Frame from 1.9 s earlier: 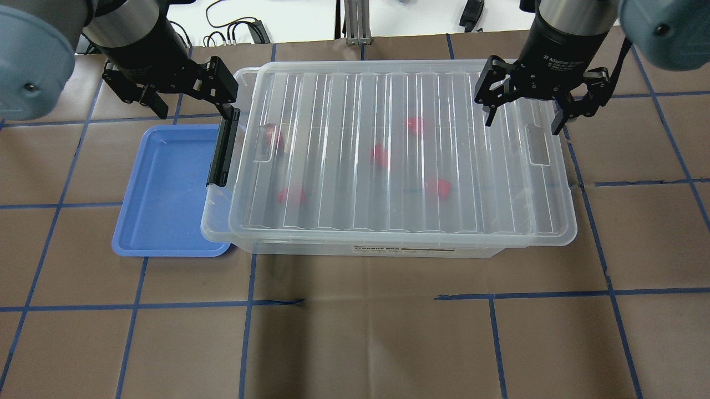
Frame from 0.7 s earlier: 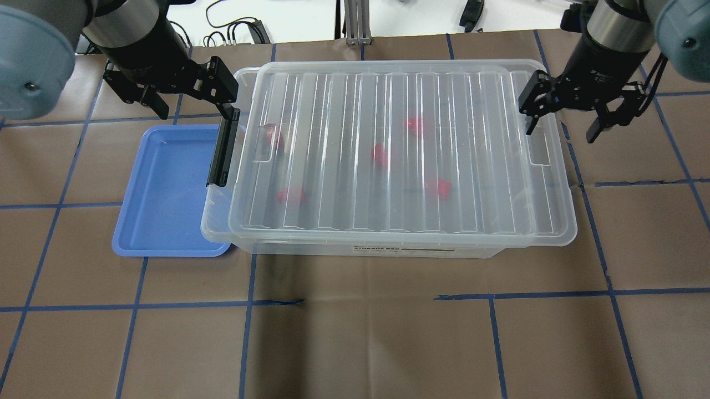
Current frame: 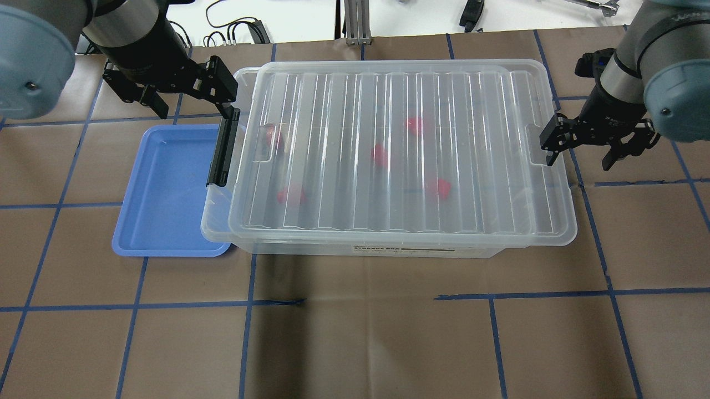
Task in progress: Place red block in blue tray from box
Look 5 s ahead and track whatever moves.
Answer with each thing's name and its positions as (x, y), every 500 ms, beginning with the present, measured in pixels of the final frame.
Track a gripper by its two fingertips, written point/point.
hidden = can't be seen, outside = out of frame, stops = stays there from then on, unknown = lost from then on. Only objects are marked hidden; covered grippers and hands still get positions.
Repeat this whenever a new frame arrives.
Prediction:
clear ribbed plastic lid: (402, 146) (428, 146) (471, 147) (501, 147) stops
red block: (292, 195) (292, 195) (292, 195) (292, 195) (292, 195) (292, 195) (292, 195) (292, 195) (292, 195) (290, 181) (267, 141)
robot's left gripper: (169, 114)/(227, 114) (170, 114)/(227, 114) (170, 114)/(227, 114) (179, 117)/(232, 127) (210, 134)/(239, 165) (240, 142)/(249, 180) (278, 153)/(283, 189) (285, 170)/(290, 204) (288, 180)/(292, 210) (289, 179)/(290, 192) (265, 140)/(268, 153)
robot's right gripper: (551, 161)/(603, 165) (577, 169)/(627, 167) (645, 168)/(698, 161) (665, 158)/outside (595, 118)/(658, 127) (506, 100)/(565, 120) (497, 101)/(556, 119) (499, 104)/(559, 120) stops

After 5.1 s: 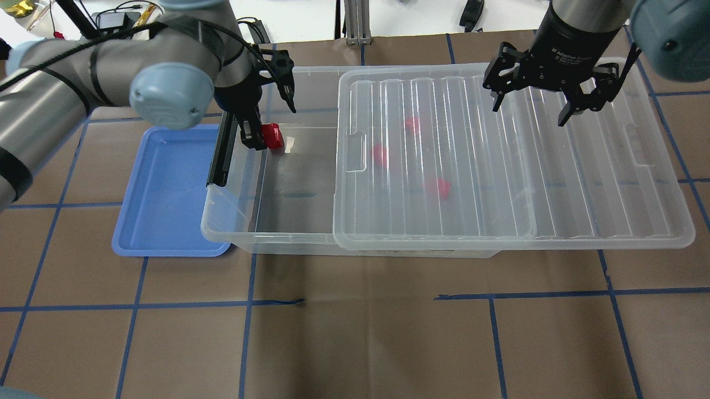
clear ribbed plastic lid: (501, 147) (501, 147) (501, 147) (501, 147) (501, 147) (484, 146) (456, 146) (424, 151) (392, 154) (368, 156) (344, 150)
red block: (264, 135) (223, 147) (182, 159) (184, 184) (188, 187) (190, 188) (190, 188) (190, 188) (190, 188) (181, 188) (163, 186)
clear plastic box: (368, 162) (368, 162) (368, 162) (368, 162) (368, 162) (368, 162) (368, 162) (368, 162) (368, 162) (353, 162) (332, 163)
blue tray: (181, 190) (181, 190) (181, 190) (181, 190) (181, 190) (181, 190) (181, 190) (181, 190) (181, 190) (172, 189) (157, 187)
robot's left gripper: (258, 134)/(260, 148) (180, 112)/(181, 125) (159, 146)/(157, 160) (184, 179)/(183, 192) (188, 176)/(185, 197) (170, 147)/(166, 181) (157, 110)/(169, 142) (180, 96)/(225, 116) (172, 109)/(228, 112) stops
robot's right gripper: (498, 108)/(558, 122) (520, 108)/(581, 118) (676, 129)/outside outside (691, 184)/outside (662, 175)/outside (629, 167)/(678, 173) (597, 159)/(645, 168) (557, 152)/(603, 165) (525, 138)/(572, 150) (496, 104)/(551, 104)

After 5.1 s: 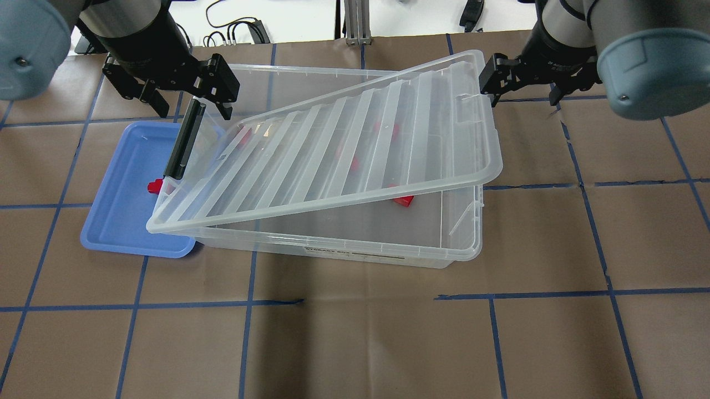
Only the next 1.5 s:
clear ribbed plastic lid: (341, 150) (335, 159) (340, 164) (340, 164)
robot's right gripper: (494, 102)/(550, 101) (496, 98)/(553, 90) (532, 65)/(591, 40) (497, 76)/(558, 74)

